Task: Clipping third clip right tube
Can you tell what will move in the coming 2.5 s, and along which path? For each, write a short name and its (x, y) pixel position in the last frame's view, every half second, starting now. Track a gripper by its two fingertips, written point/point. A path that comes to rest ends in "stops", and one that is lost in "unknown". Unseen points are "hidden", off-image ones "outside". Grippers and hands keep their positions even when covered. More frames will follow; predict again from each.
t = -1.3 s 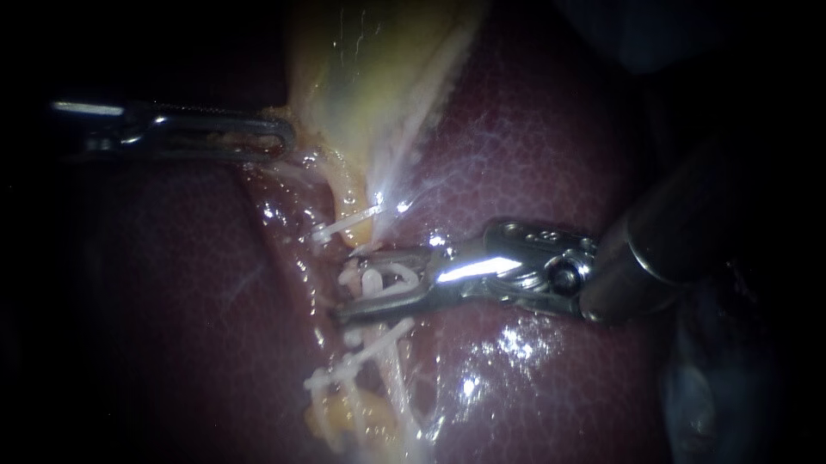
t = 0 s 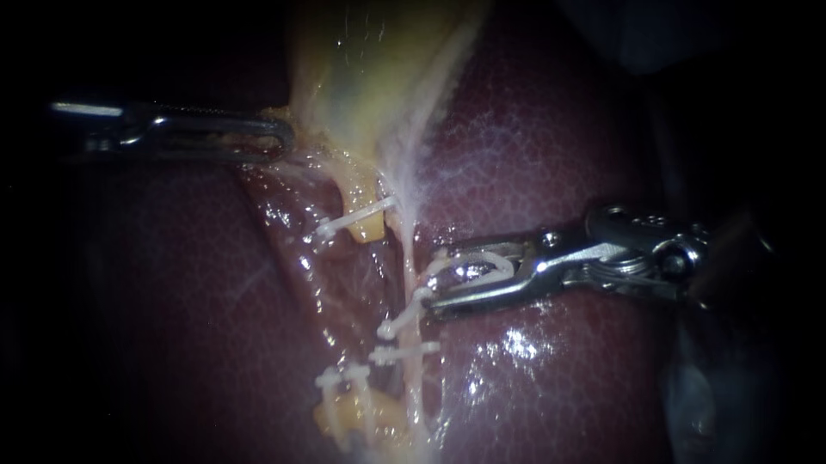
white surgical clip: (467, 273) (427, 267) (397, 261) (390, 251) (397, 239) (402, 234)
right gripper: (425, 307)/(434, 254) (386, 297)/(394, 252) (354, 290)/(361, 250) (346, 280)/(345, 240) (349, 260)/(346, 235) (353, 249)/(351, 235)

